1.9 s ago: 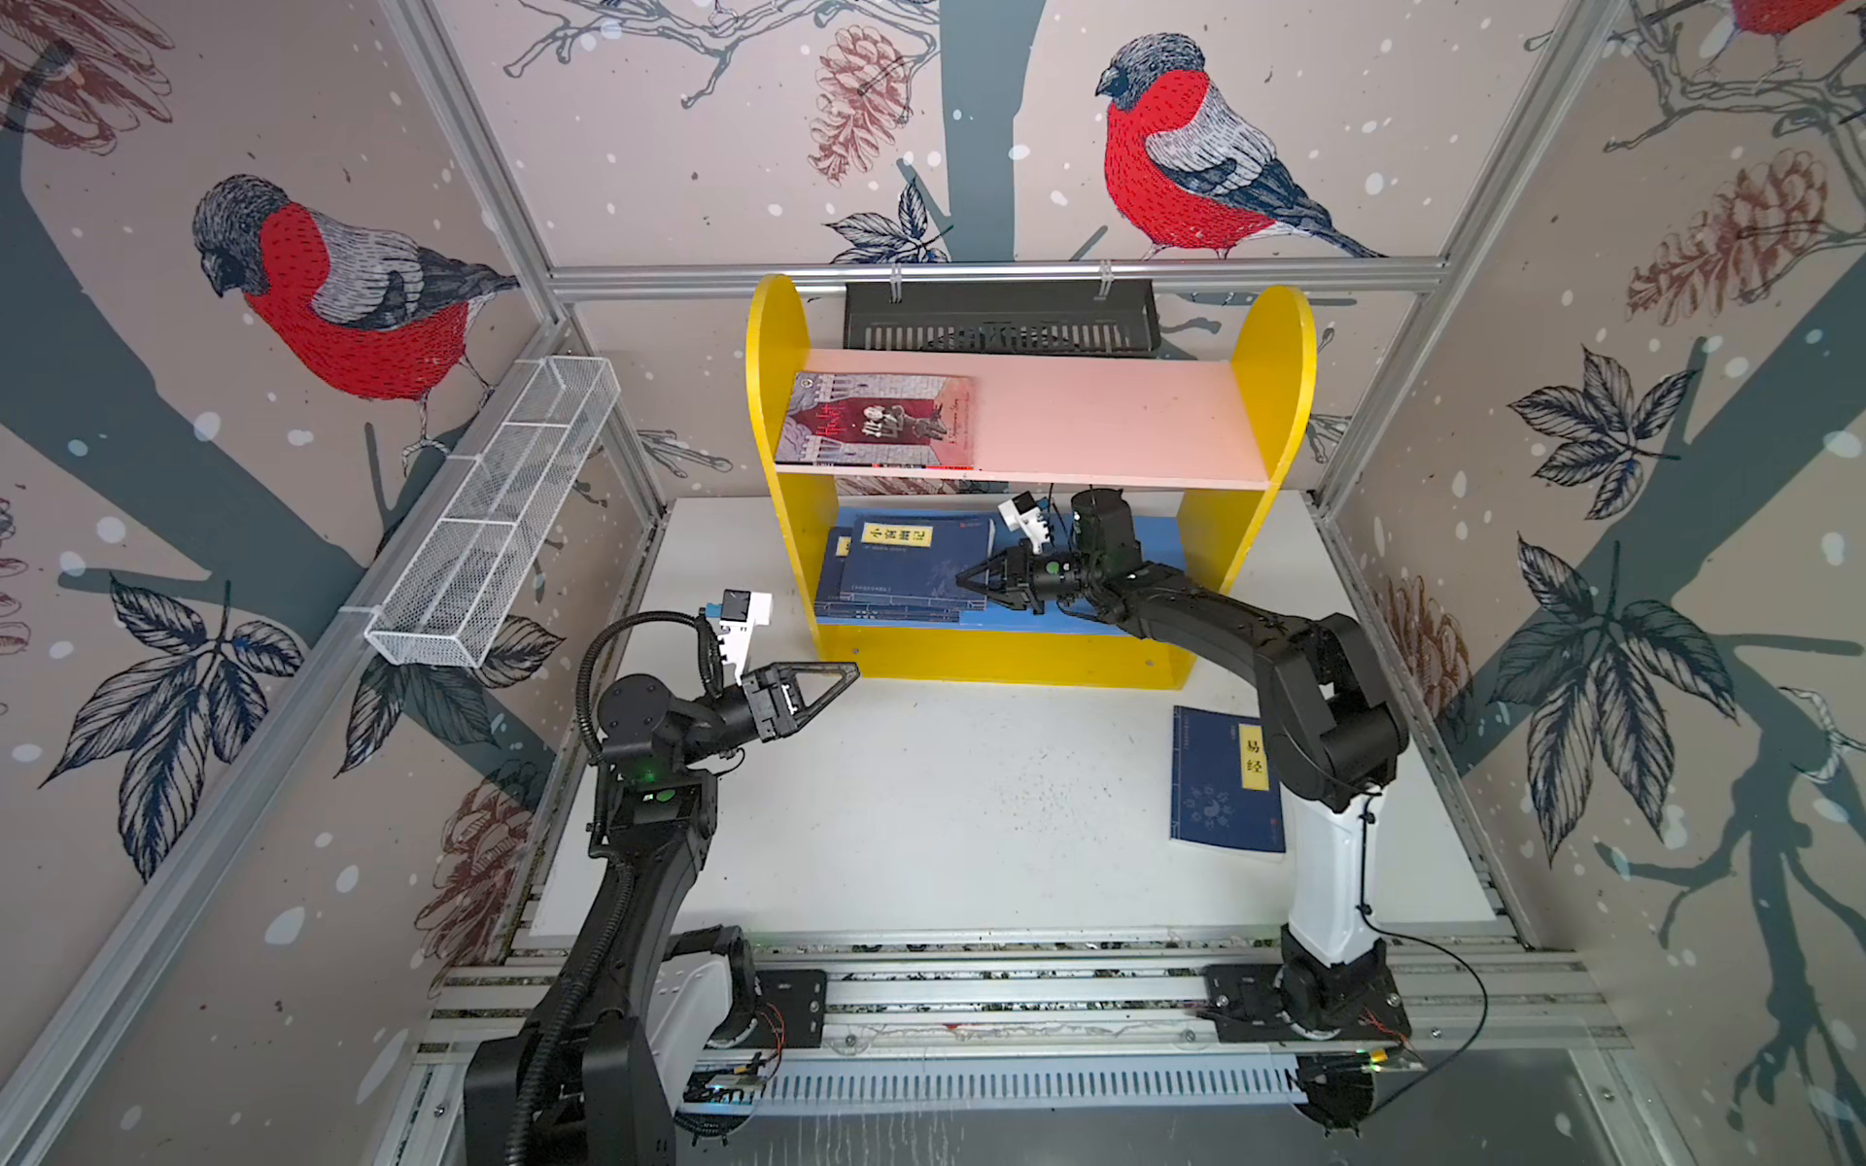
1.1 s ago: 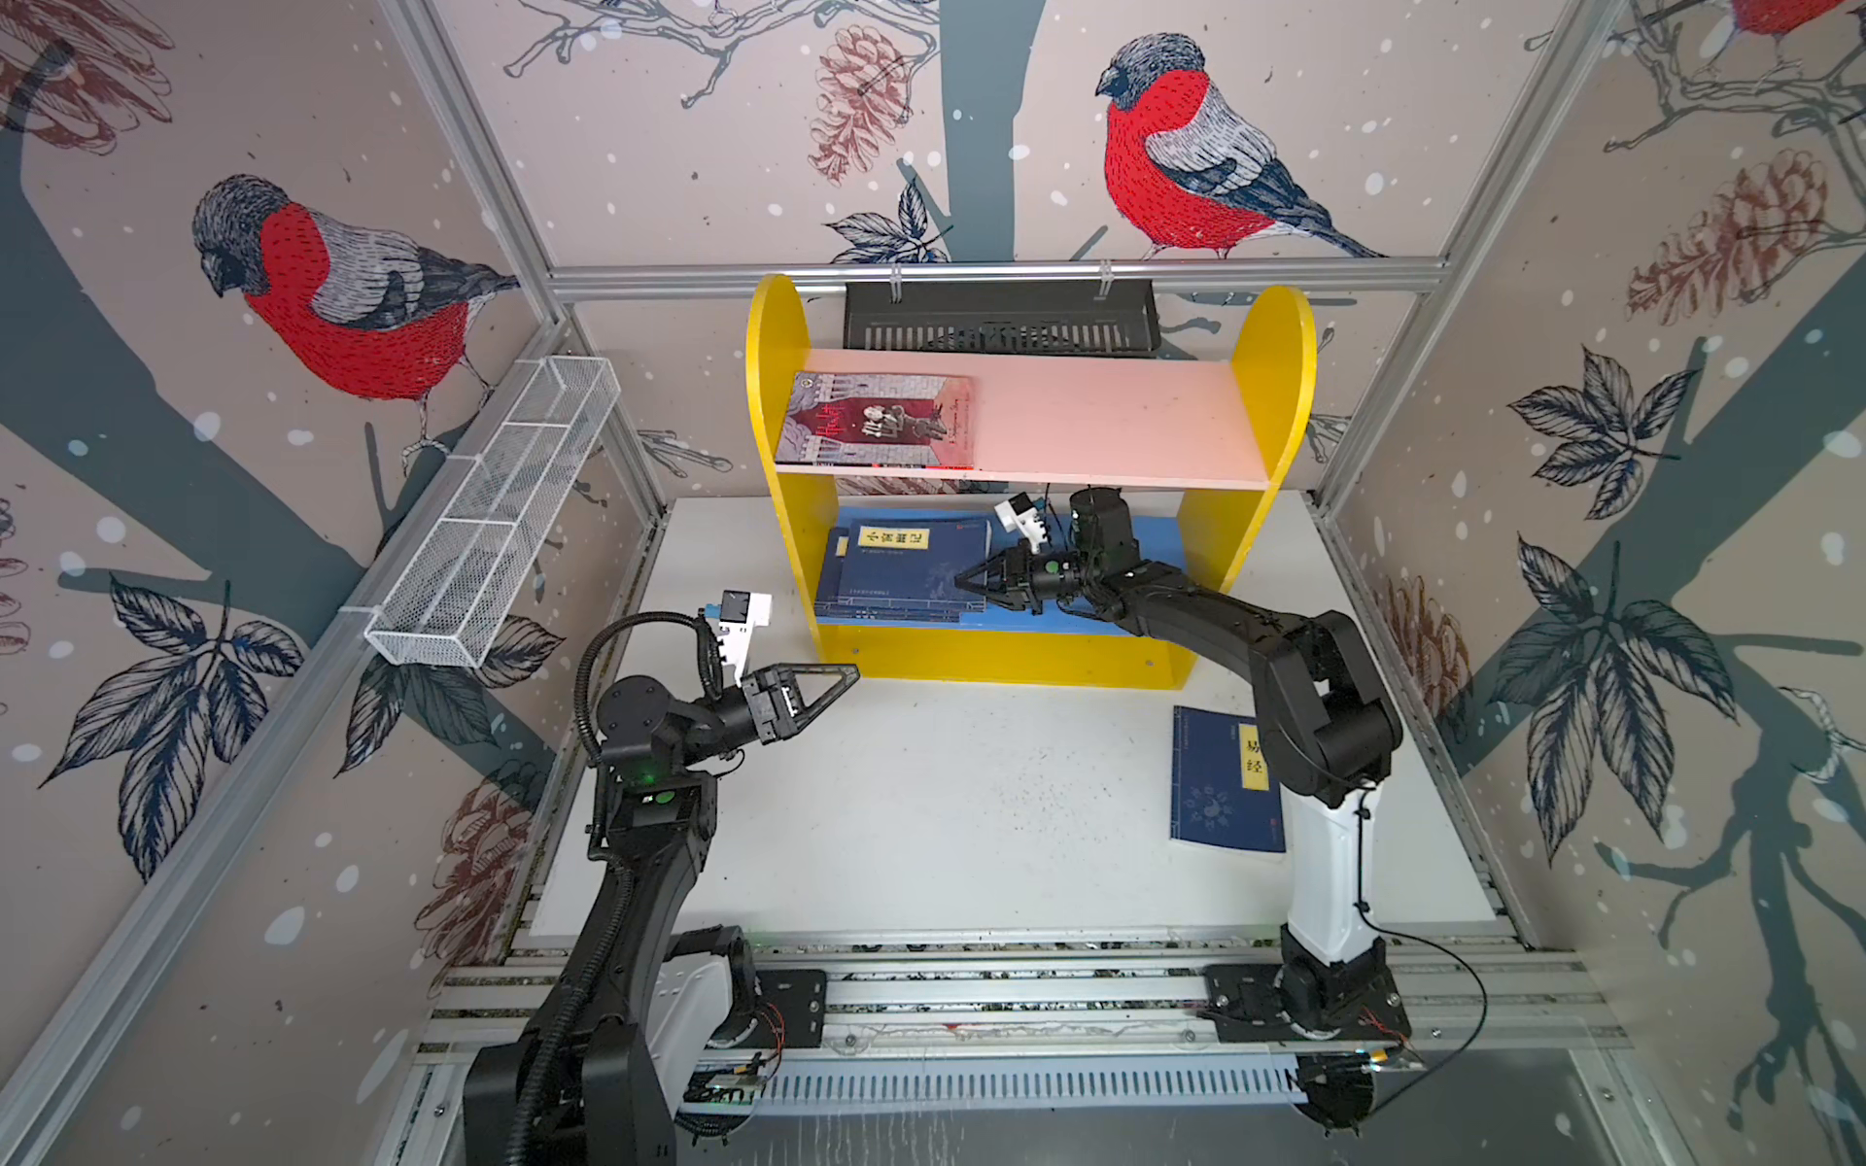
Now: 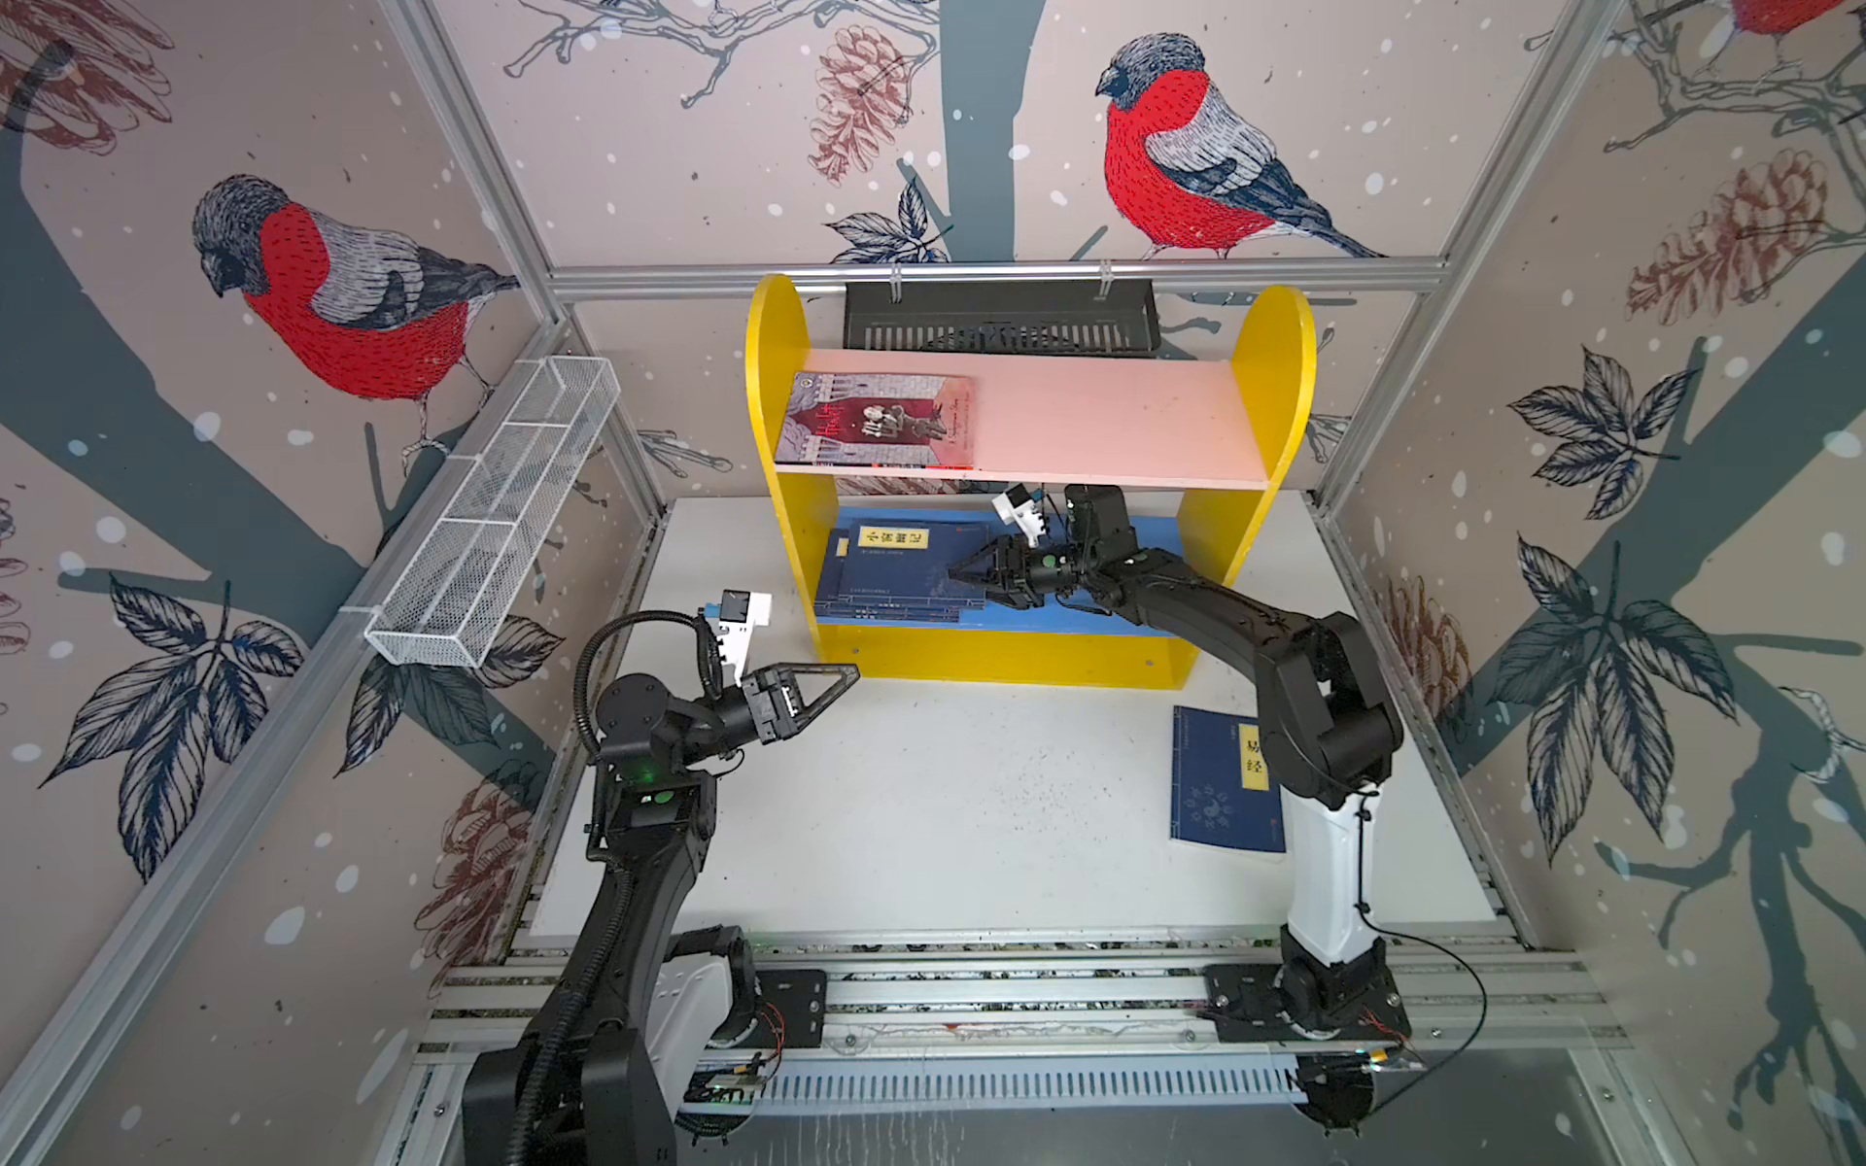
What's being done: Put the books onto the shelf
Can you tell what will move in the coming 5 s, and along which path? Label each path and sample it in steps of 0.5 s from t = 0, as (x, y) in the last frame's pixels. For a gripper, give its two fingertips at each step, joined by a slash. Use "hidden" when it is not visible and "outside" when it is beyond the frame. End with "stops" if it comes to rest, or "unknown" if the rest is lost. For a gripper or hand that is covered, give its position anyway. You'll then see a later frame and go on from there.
robot's right gripper: (951, 573)/(963, 586) (970, 572)/(990, 584) (978, 562)/(993, 570) (975, 562)/(984, 567) (968, 563)/(977, 568) (963, 564)/(973, 569) (960, 565)/(969, 569) (955, 564)/(965, 568) (953, 562)/(963, 566) (980, 561)/(1002, 572) (985, 610)/(1010, 617)

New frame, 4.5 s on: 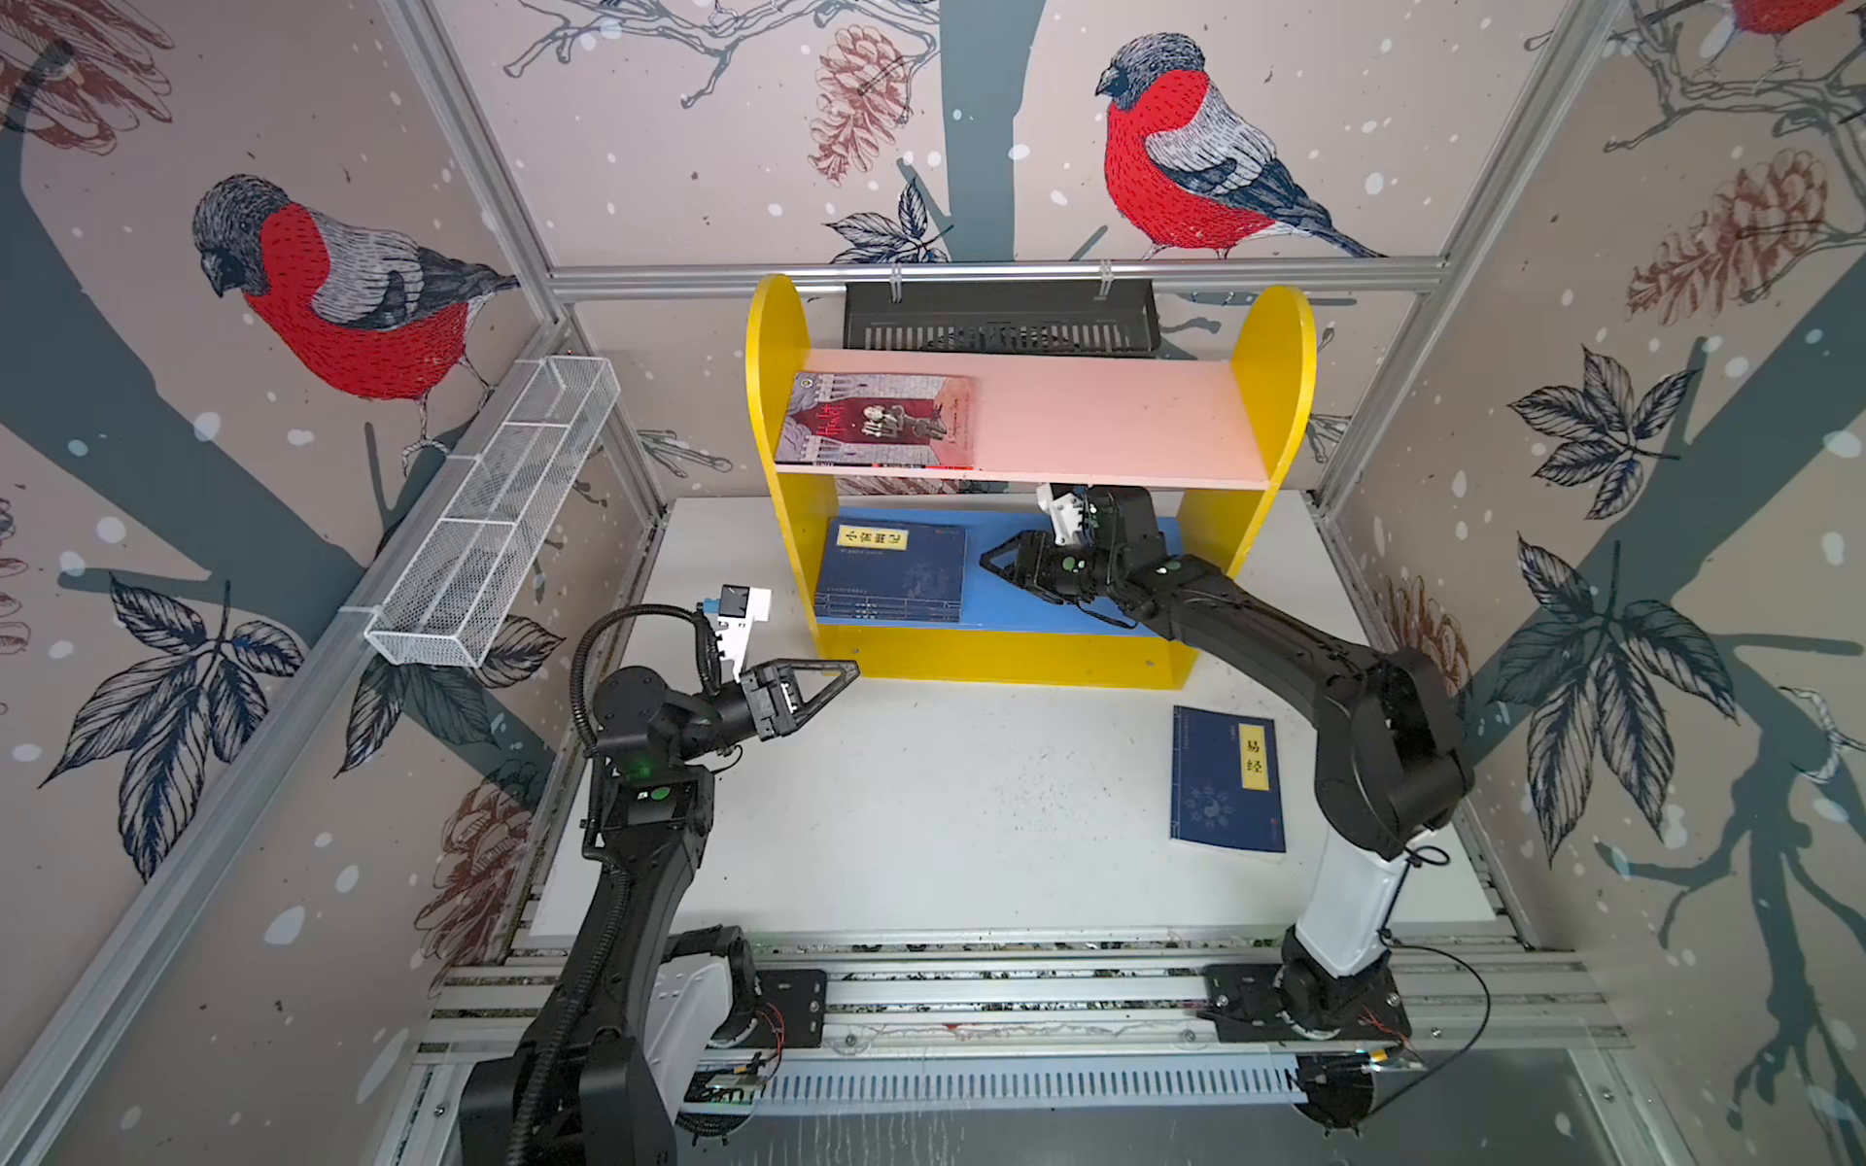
blue book with two-character label: (1227, 778) (1227, 778) (1227, 778) (1227, 778) (1227, 778) (1227, 778) (1223, 776) (1167, 788) (1134, 795) (1116, 792) (1066, 775)
robot's left gripper: (853, 666)/(856, 667) (839, 647)/(852, 651) (834, 651)/(855, 667) (842, 650)/(865, 662) (841, 680)/(862, 669) (853, 698)/(867, 681) (853, 702)/(867, 684) (855, 702)/(869, 684) (900, 730)/(916, 713) (919, 738)/(941, 728) (909, 765)/(932, 753)
robot's right gripper: (980, 561)/(1002, 572) (985, 610)/(1010, 617) (1021, 717)/(1060, 716) (1199, 710)/(1243, 741) (1263, 725)/(1307, 770) (1266, 743)/(1311, 785) (1230, 734)/(1274, 769) (1172, 737)/(1218, 761) (1140, 741)/(1186, 768) (1139, 782)/(1187, 809) (1064, 774)/(1109, 793)

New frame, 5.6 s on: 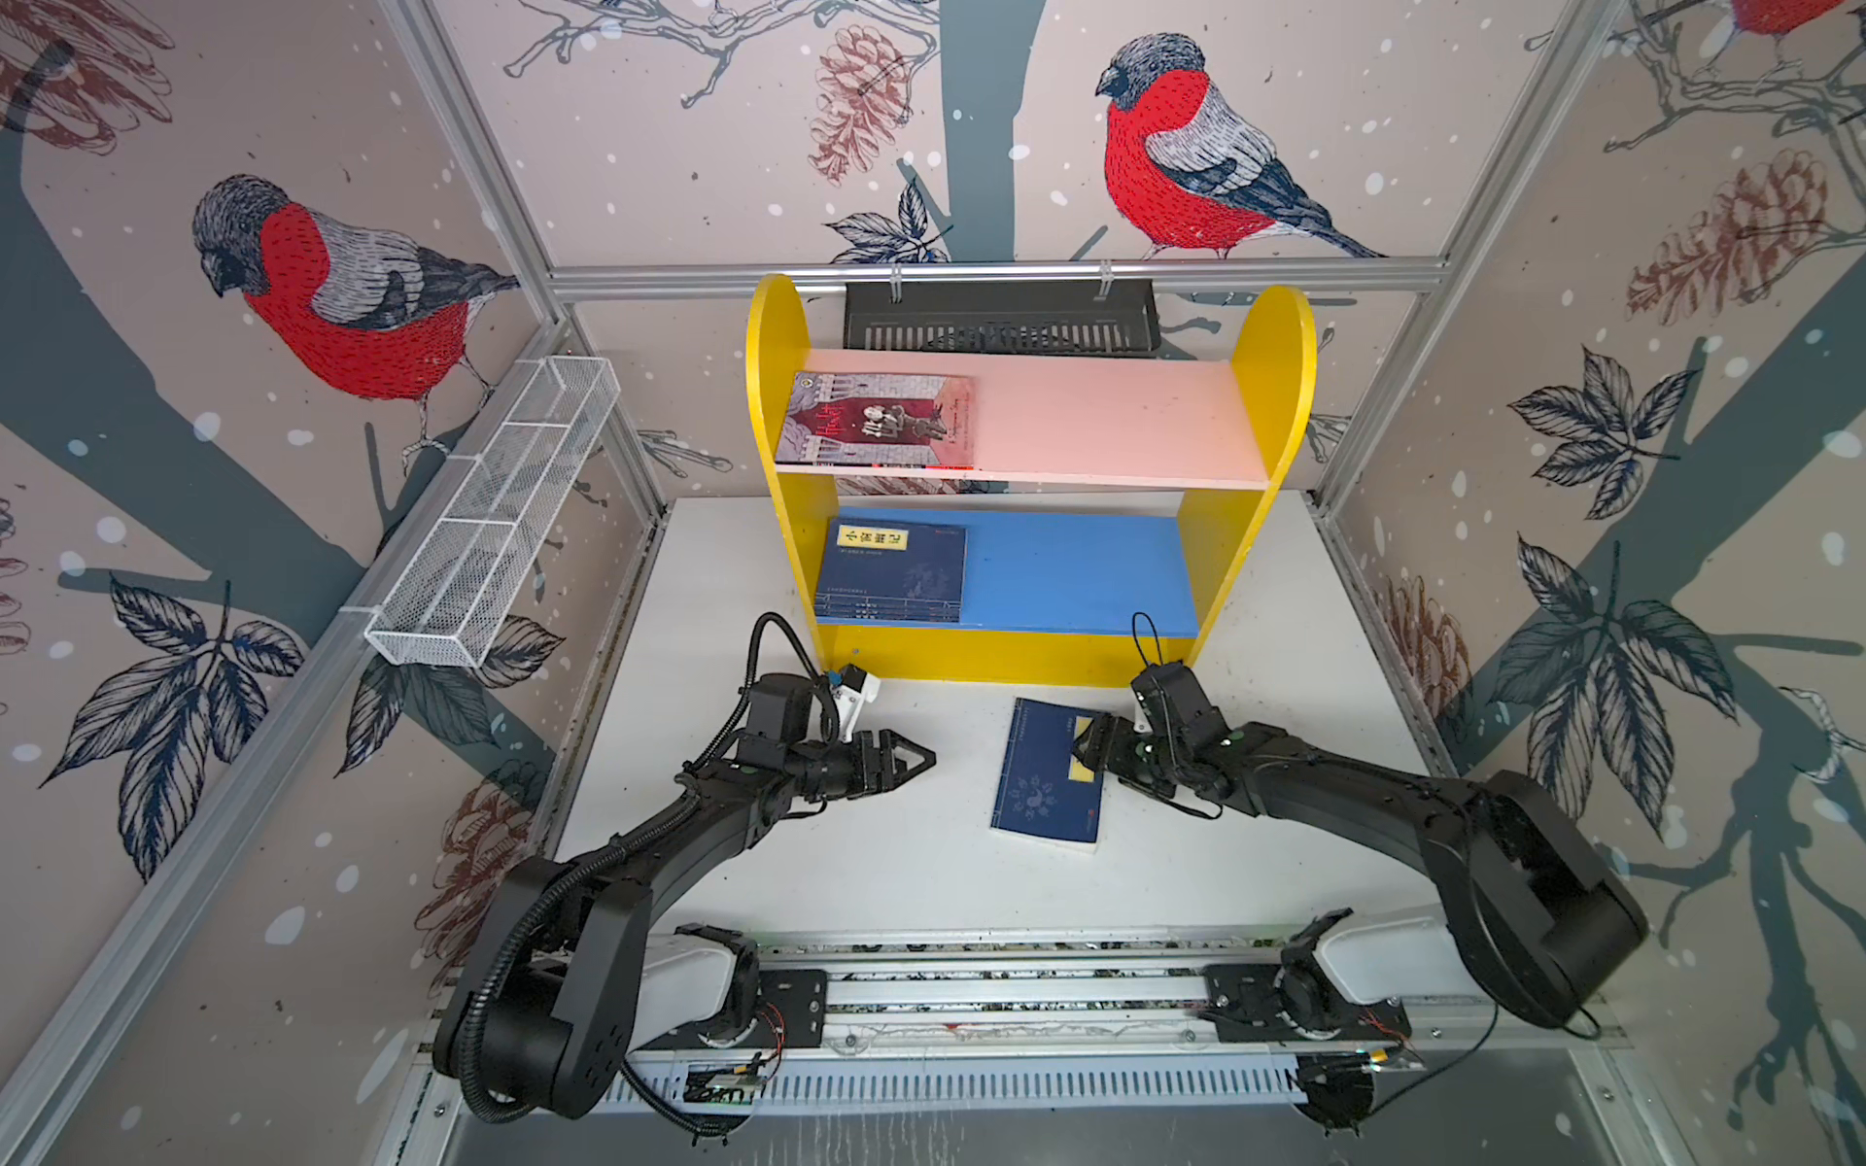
blue book with two-character label: (1053, 770) (1021, 770) (1001, 767) (978, 771) (963, 771) stops
robot's right gripper: (1074, 749)/(1118, 769) (1032, 753)/(1074, 765) (1016, 756)/(1058, 765) (1000, 772)/(1028, 778) (989, 770)/(1008, 777) (997, 770)/(1022, 780) (978, 764)/(1006, 774) (986, 780)/(1004, 785) (989, 783)/(998, 785) (979, 786)/(992, 788) (996, 776)/(998, 777)

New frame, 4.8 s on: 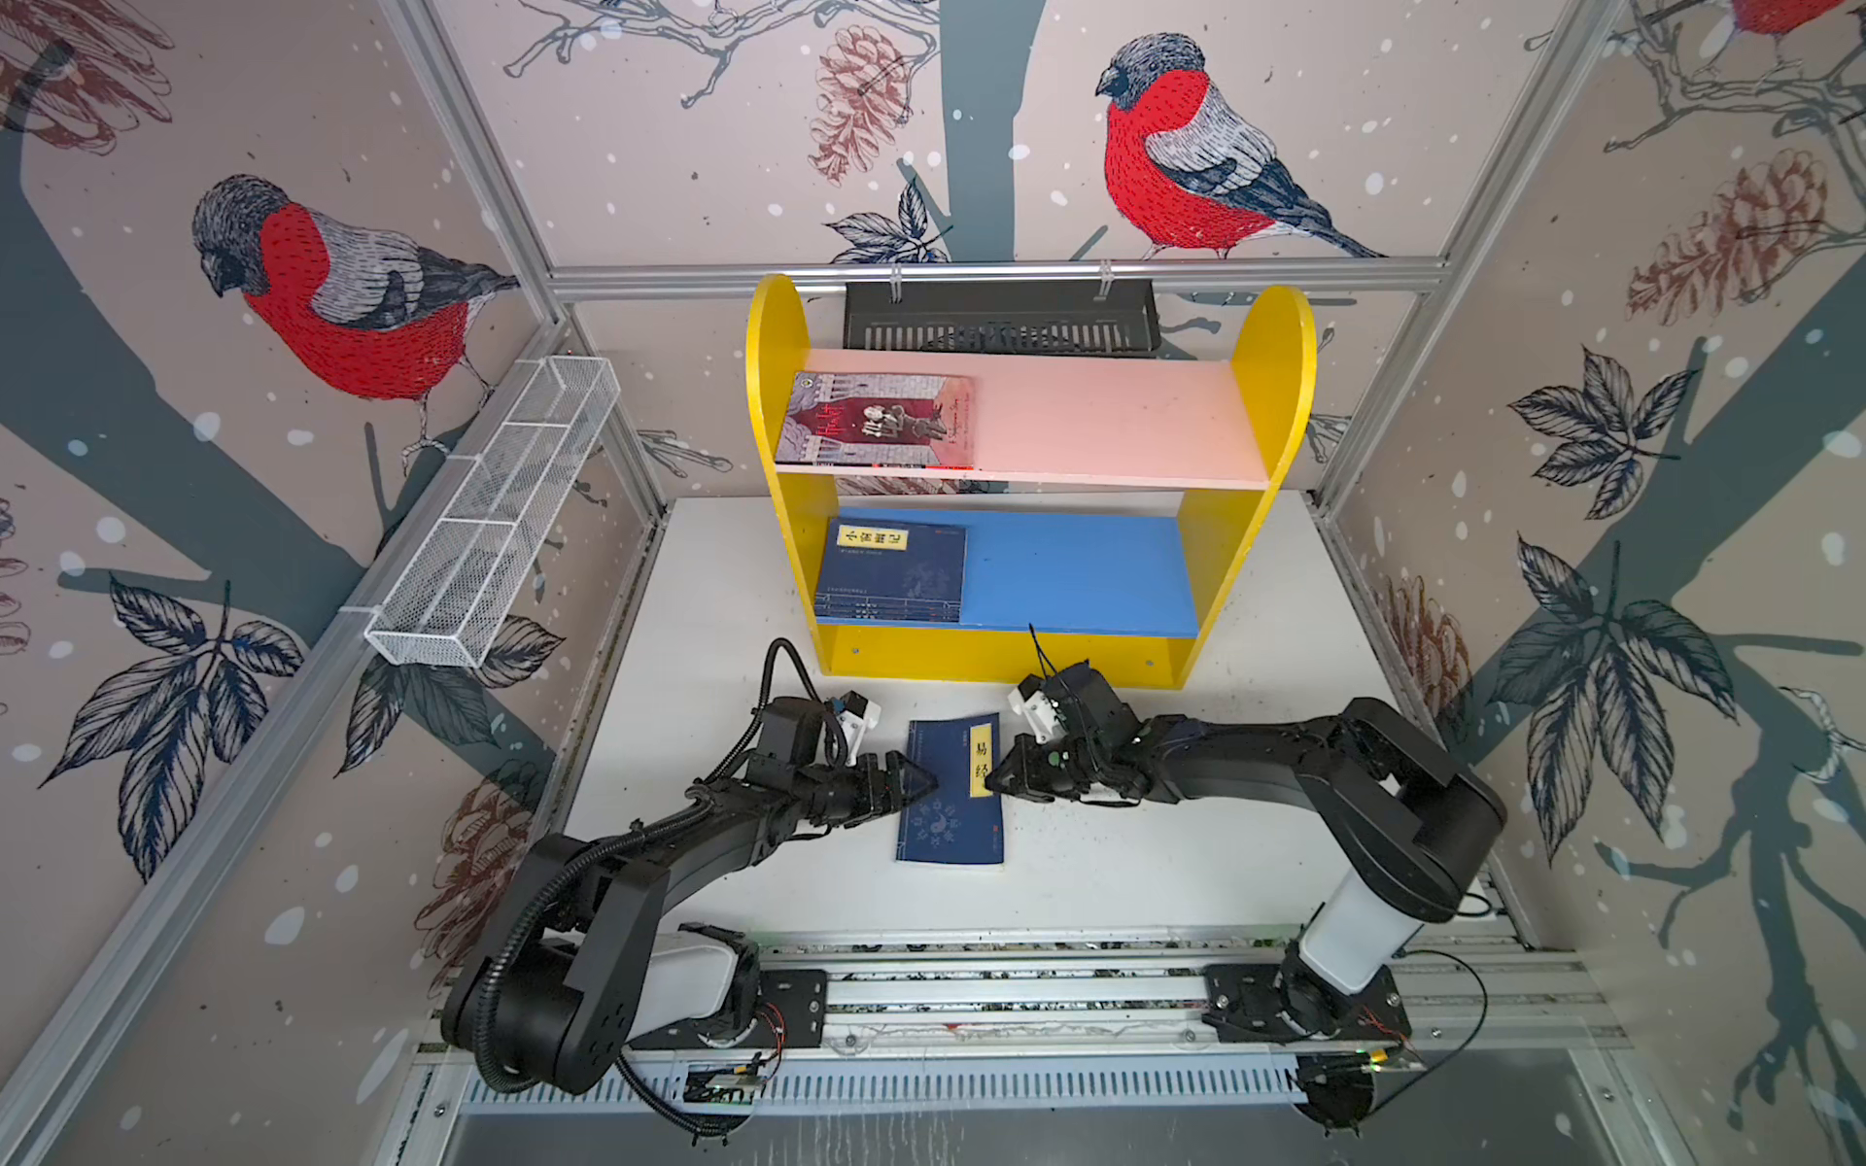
blue book with two-character label: (951, 787) (965, 771) (961, 761) (953, 761) (952, 759) (949, 710) (924, 627) (902, 608) (897, 614) (899, 620) (933, 637)
robot's left gripper: (904, 796)/(938, 783) (892, 764)/(928, 756) (901, 767)/(928, 756) (921, 764)/(931, 756) (924, 753)/(926, 752) (931, 709)/(932, 709) (888, 614)/(889, 613) (874, 611)/(874, 609) (871, 617)/(871, 614) (872, 630)/(872, 627) (874, 661)/(881, 642)
robot's right gripper: (988, 784)/(990, 784) (996, 763)/(998, 763) (994, 752)/(996, 753) (988, 753)/(989, 753) (994, 736)/(1013, 740) (1061, 694)/(1083, 702) (1046, 686)/(1062, 691) (982, 698)/(994, 704) (936, 673)/(945, 681) (925, 649)/(925, 652) (964, 652)/(964, 653)

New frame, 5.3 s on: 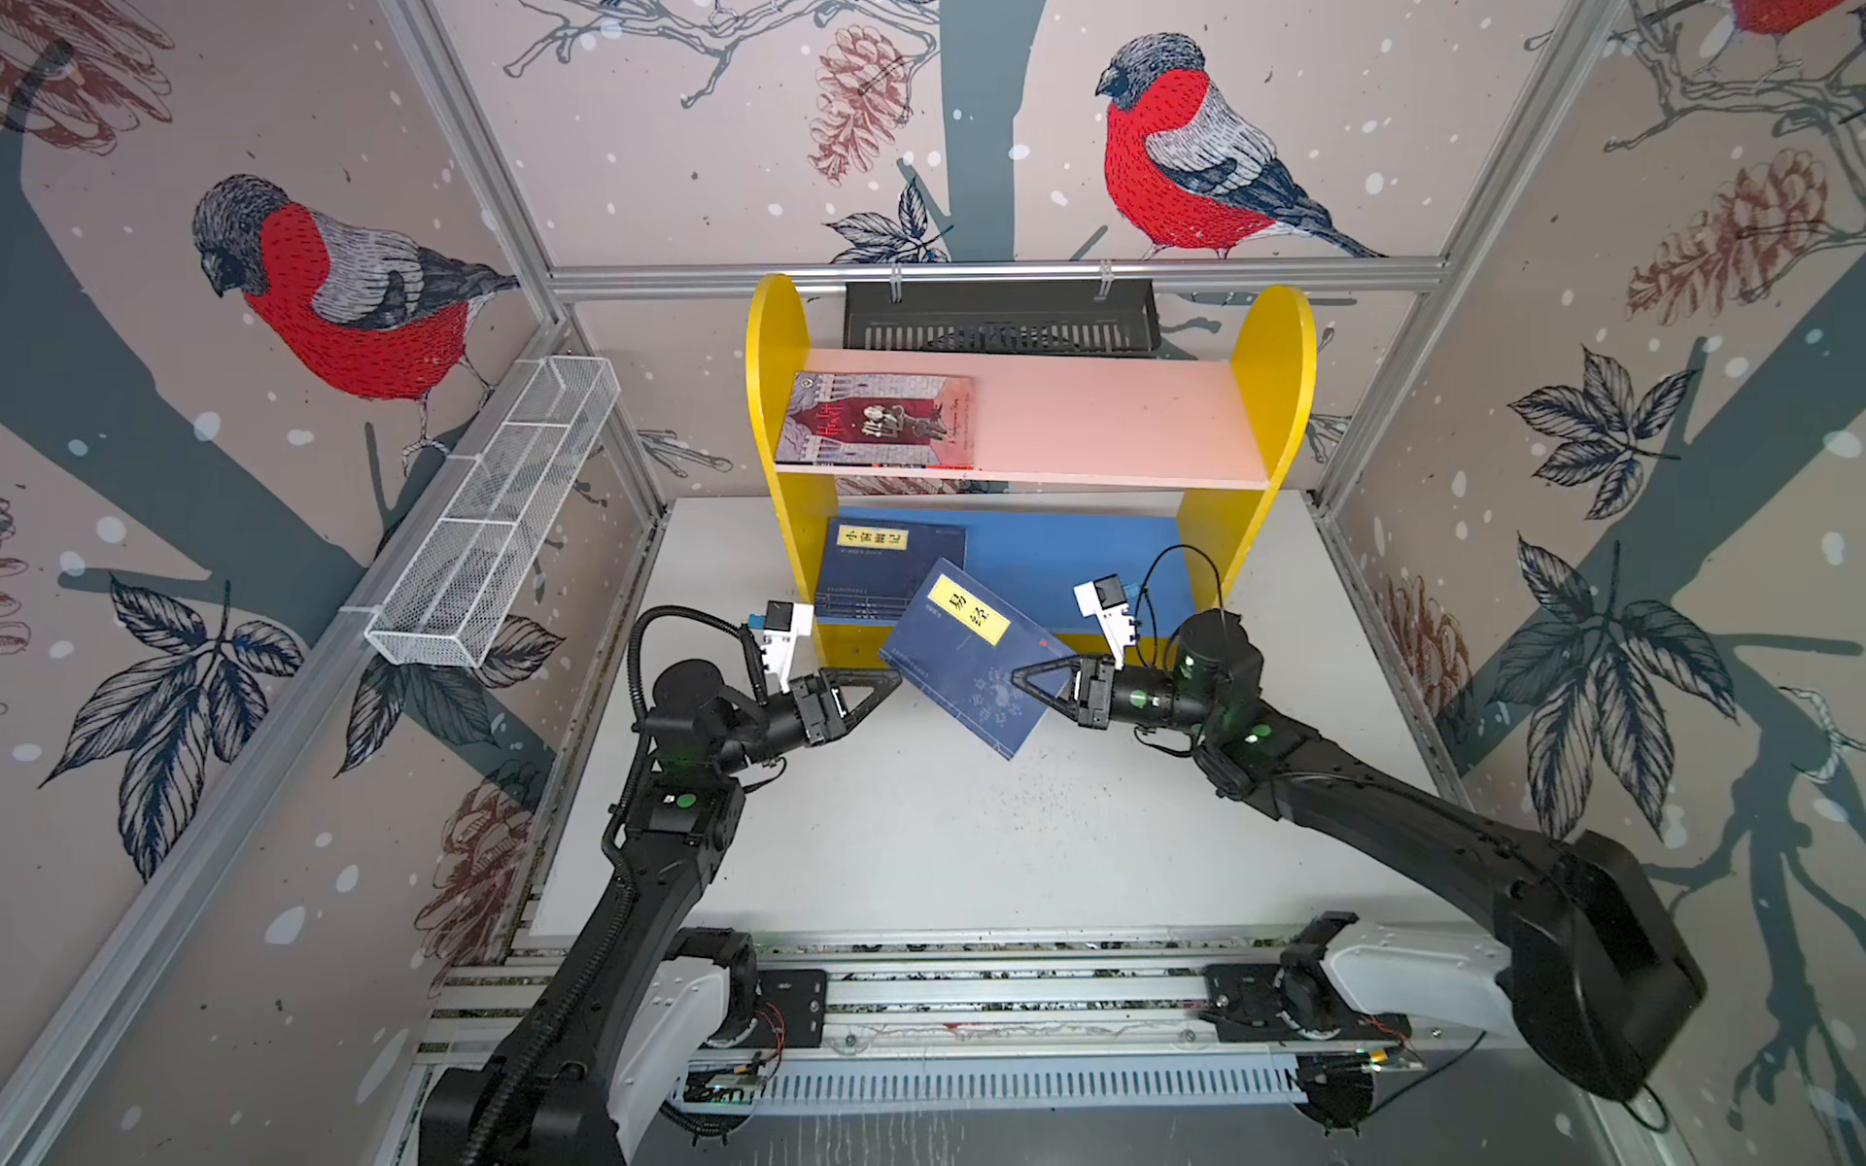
blue book with two-character label: (977, 656) (983, 700) (988, 743) (974, 726) (956, 679) (956, 662) (958, 615) (951, 578) (942, 548) stops
robot's left gripper: (885, 682)/(898, 676) (900, 711)/(907, 716) (927, 735)/(928, 739) (925, 718)/(925, 719) (906, 680)/(906, 680) (886, 667)/(891, 662) (836, 642)/(853, 637) (841, 643)/(857, 644) (846, 652)/(859, 653) stops
robot's right gripper: (1013, 676)/(1014, 676) (1047, 744)/(1048, 742) (1038, 750)/(1038, 747) (1026, 733)/(1031, 721) (1013, 706)/(1016, 704) (1000, 684)/(1001, 684) (1020, 625)/(1021, 625) (1000, 589)/(1001, 591) (979, 564)/(980, 566) (963, 572)/(964, 574) (962, 574)/(970, 582)

